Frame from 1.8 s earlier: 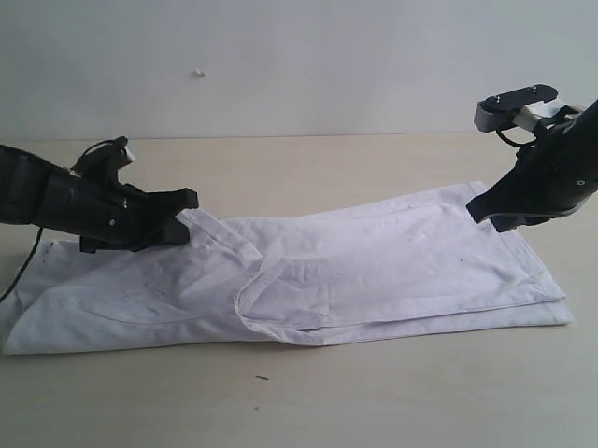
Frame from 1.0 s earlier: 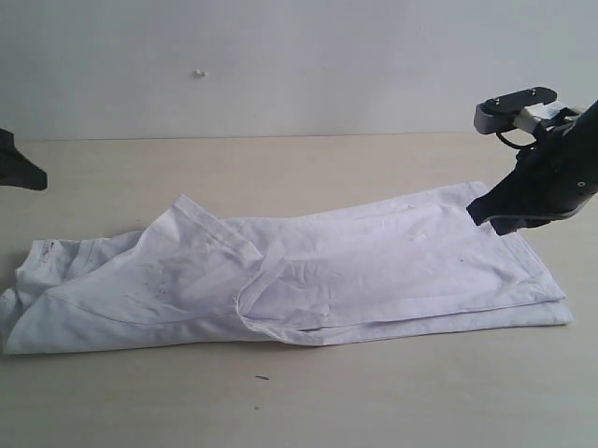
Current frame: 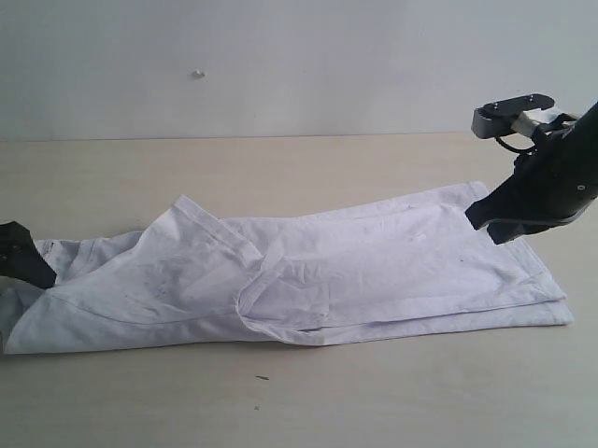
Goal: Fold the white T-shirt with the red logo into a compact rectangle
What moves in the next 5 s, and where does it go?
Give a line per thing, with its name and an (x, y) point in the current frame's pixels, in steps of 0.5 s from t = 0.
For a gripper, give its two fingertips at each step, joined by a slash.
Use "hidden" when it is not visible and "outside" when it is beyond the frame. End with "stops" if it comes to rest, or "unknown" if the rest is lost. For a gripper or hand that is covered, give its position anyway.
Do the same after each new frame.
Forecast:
white T-shirt with red logo: (288, 273) (288, 273) (288, 273) (288, 273) (288, 273) (288, 273) (288, 273) (288, 273) (296, 273) (271, 272) (227, 264)
robot's left gripper: (3, 306)/(56, 287) (30, 272)/(64, 247) (75, 231)/(75, 230) (94, 324)/(95, 324) (70, 332)/(71, 332) (20, 252)/(37, 238) outside/(27, 243) (18, 316)/(56, 276) (78, 328)/(96, 320) (13, 300)/(20, 297) (15, 181)/(21, 175)
robot's right gripper: (490, 238)/(491, 238) (491, 241)/(491, 241) (490, 240)/(491, 239) (490, 239)/(491, 239) (489, 238)/(490, 238) (489, 238)/(489, 238) (488, 238)/(488, 238) (487, 237)/(487, 237) (486, 237)/(486, 236) (485, 236)/(486, 236) (420, 277)/(420, 277)

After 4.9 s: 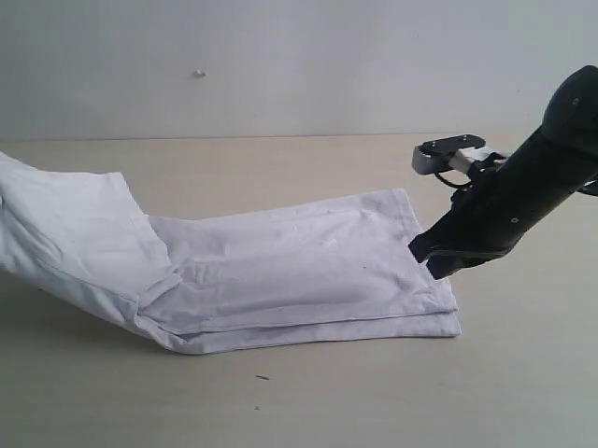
white T-shirt with red logo: (221, 264) (254, 261) (286, 259) (314, 259) (331, 264) (349, 269) (354, 273) (360, 277) (364, 281) (362, 277) (358, 275)
robot's left gripper: outside (122, 165)/(127, 159) (227, 177)/(234, 172) (301, 111)/(308, 106) (348, 196)/(356, 192) (403, 204)/(441, 180) (376, 217)/(416, 198) (381, 302)/(415, 295) (381, 328)/(415, 325) (334, 339)/(366, 338) (311, 307)/(338, 307)
robot's right gripper: (427, 274)/(427, 274) (418, 269)/(418, 269) (420, 241)/(421, 241) (430, 239)/(431, 239) (431, 237)/(431, 237) (436, 236)/(437, 236) (455, 222)/(455, 221) (440, 231)/(441, 231) (432, 258)/(432, 258) (433, 275)/(434, 275) (438, 267)/(438, 267)

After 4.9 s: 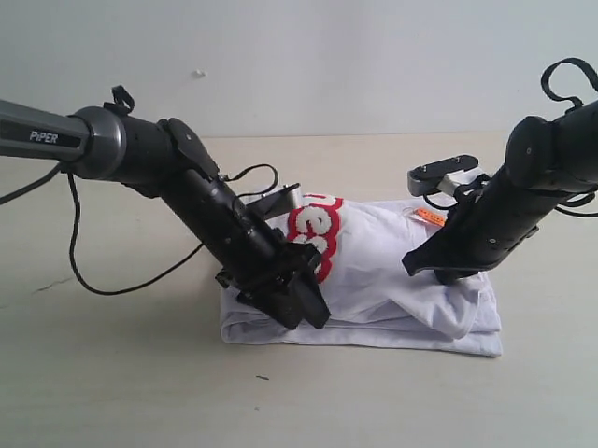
white T-shirt with red logo: (361, 274) (345, 278) (330, 282) (316, 285) (311, 286) stops
robot's left gripper: (307, 327)/(337, 325) (322, 223)/(323, 223) (261, 295)/(261, 295) (226, 317)/(227, 318) (218, 308)/(219, 308) (205, 241)/(233, 251) (193, 164)/(194, 164) (105, 164)/(106, 164) (62, 227)/(62, 227) (62, 228)/(63, 229) outside
robot's right gripper: (437, 280)/(437, 280) (431, 245)/(431, 245) (398, 299)/(398, 299) (393, 299)/(394, 299) (382, 314)/(383, 313) (392, 246)/(392, 246) (418, 137)/(418, 136) (467, 148)/(467, 148) (505, 138)/(506, 138) stops

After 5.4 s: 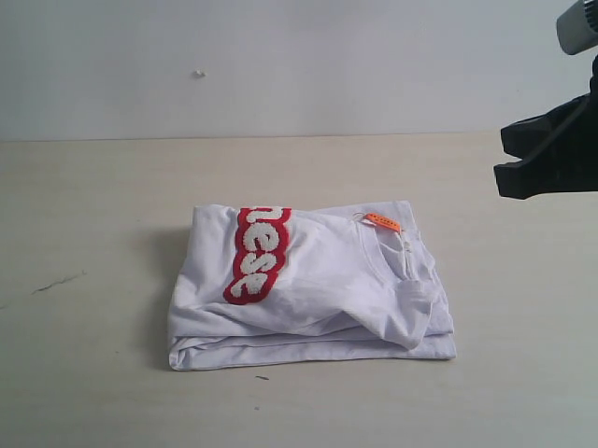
robot's right gripper: (505, 138)/(506, 137) (505, 138)/(506, 137) (505, 138)/(506, 137) (505, 138)/(506, 137) (505, 138)/(506, 137) (505, 138)/(506, 137) (505, 138)/(506, 137) (505, 138)/(506, 137) (505, 138)/(506, 137) (531, 102)/(531, 102) outside

